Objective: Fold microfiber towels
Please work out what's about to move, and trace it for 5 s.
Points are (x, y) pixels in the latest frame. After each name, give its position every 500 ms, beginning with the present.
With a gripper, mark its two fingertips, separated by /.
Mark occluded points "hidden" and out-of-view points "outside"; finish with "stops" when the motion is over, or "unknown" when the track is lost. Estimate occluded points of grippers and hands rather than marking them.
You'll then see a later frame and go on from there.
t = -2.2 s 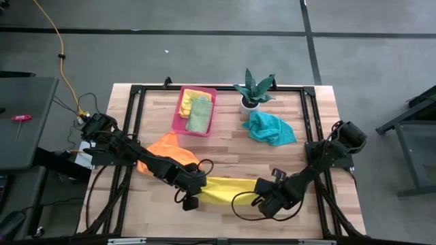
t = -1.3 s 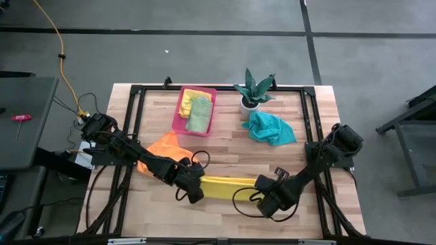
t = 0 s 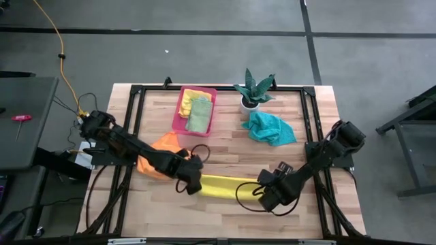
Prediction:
robot's left gripper: (196, 171)/(198, 176) (209, 172)/(210, 179) (214, 185)/(214, 186) (212, 180)/(212, 180) (208, 179)/(208, 180) (209, 180)/(209, 180) (211, 179)/(211, 179) (210, 179)/(210, 179) (210, 179)/(210, 179) (208, 179)/(208, 179) (192, 186)/(192, 186)
robot's right gripper: (269, 185)/(274, 178) (277, 190)/(281, 182) (258, 193)/(260, 189) (254, 182)/(254, 182) (252, 167)/(252, 167) (254, 166)/(254, 166) (254, 165)/(254, 165) (252, 162)/(252, 162) (252, 162)/(252, 162) (259, 175)/(263, 171) (269, 192)/(274, 186)

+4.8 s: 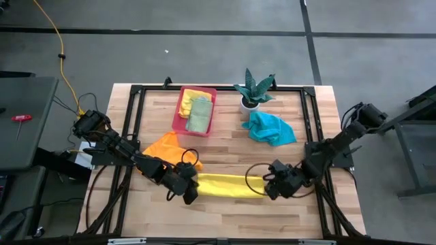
yellow microfiber towel: (230, 186) (230, 186) (230, 186) (231, 185) (232, 185) (233, 184) (260, 182) (264, 182) (260, 183) (253, 184) (249, 184)
robot's left gripper: (198, 186)/(198, 186) (195, 189)/(195, 189) (196, 186)/(196, 186) (197, 186)/(197, 186) (197, 186)/(197, 186) (200, 185)/(200, 185) (214, 184)/(214, 184) (225, 183)/(225, 183) (231, 191)/(231, 191) stops
robot's right gripper: (265, 188)/(271, 182) (271, 192)/(277, 188) (261, 192)/(268, 188) (256, 191)/(263, 188) (251, 188)/(258, 187) (262, 186)/(262, 186) (290, 181)/(290, 180) (291, 182)/(292, 182) (281, 185)/(281, 185) (269, 186)/(269, 186) (253, 189)/(253, 189)

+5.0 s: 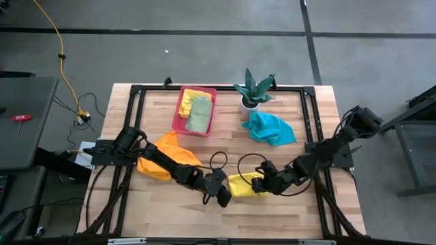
yellow microfiber towel: (249, 184) (247, 185) (246, 186) (245, 185) (245, 185) (245, 185) (246, 185) (244, 185) (238, 177) stops
robot's left gripper: (230, 192)/(230, 192) (229, 192)/(229, 192) (229, 192)/(229, 192) (229, 192)/(229, 192) (229, 193)/(229, 193) (224, 183)/(224, 183) (239, 187)/(239, 187) (237, 189)/(237, 189) (225, 185)/(225, 185) (229, 182)/(229, 182) (232, 172)/(232, 172)
robot's right gripper: (253, 189)/(253, 189) (249, 189)/(249, 189) (244, 191)/(244, 191) (242, 187)/(243, 188) (238, 185)/(242, 185) (247, 179)/(252, 177) (254, 182)/(258, 178) (257, 178)/(257, 177) (253, 174)/(253, 174) (250, 169)/(250, 169) (252, 173)/(252, 173)

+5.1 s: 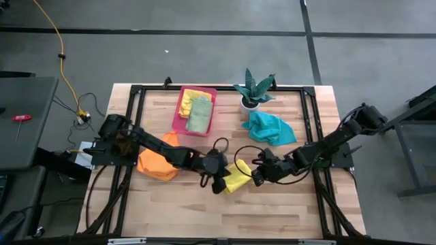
yellow microfiber towel: (235, 176) (232, 172) (228, 187) (229, 187) (229, 187) (231, 187) (232, 187) (233, 186) (220, 161) (212, 143) (200, 105)
robot's left gripper: (231, 173)/(231, 173) (222, 171)/(222, 171) (221, 188)/(221, 188) (220, 175)/(220, 175) (213, 180)/(217, 185) (216, 182)/(223, 186) (220, 187)/(227, 190) (226, 184)/(227, 184) (215, 162)/(215, 162) (207, 143)/(207, 143) (196, 105)/(196, 105)

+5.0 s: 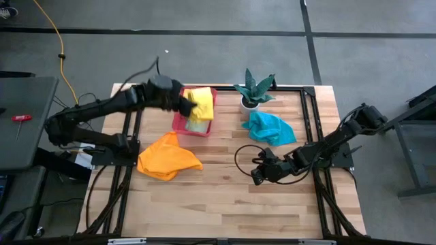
yellow microfiber towel: (200, 105) (197, 101) (194, 99) (193, 99) stops
robot's left gripper: (196, 105)/(196, 105) (191, 93)/(191, 93) (192, 98)/(192, 98) (187, 96)/(187, 96) (182, 95)/(186, 95) (185, 81)/(189, 82) (196, 99)/(196, 99) (194, 110)/(194, 110) (194, 81)/(194, 81) (195, 119)/(195, 119) (188, 138)/(188, 138)
robot's right gripper: (251, 172)/(251, 172) (251, 172)/(251, 172) (250, 169)/(250, 169) (250, 168)/(250, 168) (250, 167)/(250, 167) (250, 166)/(250, 166) (249, 163)/(249, 163) (249, 164)/(249, 164) (249, 163)/(249, 163) (240, 154)/(240, 154) (234, 147)/(234, 147)

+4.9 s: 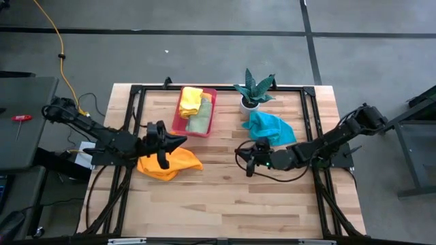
teal microfiber towel: (270, 129) (270, 129) (270, 129) (270, 129) (269, 128) (264, 132) (258, 136) (255, 173) stops
robot's left gripper: (188, 138)/(188, 138) (189, 140)/(189, 140) (190, 149)/(190, 149) (190, 145)/(190, 145) (190, 143)/(190, 143) (190, 144)/(190, 144) (190, 145)/(190, 145) (190, 144)/(190, 144) (195, 153)/(195, 153) (225, 182)/(224, 185) (234, 193)/(230, 199)
robot's right gripper: (235, 150)/(235, 150) (246, 122)/(252, 118) (286, 140)/(293, 134) (295, 145)/(301, 139) (290, 141)/(297, 136) (291, 143)/(292, 143) (265, 160)/(265, 160) (278, 200)/(278, 200) (265, 194)/(265, 194) (268, 200)/(268, 195) (268, 202)/(269, 195)

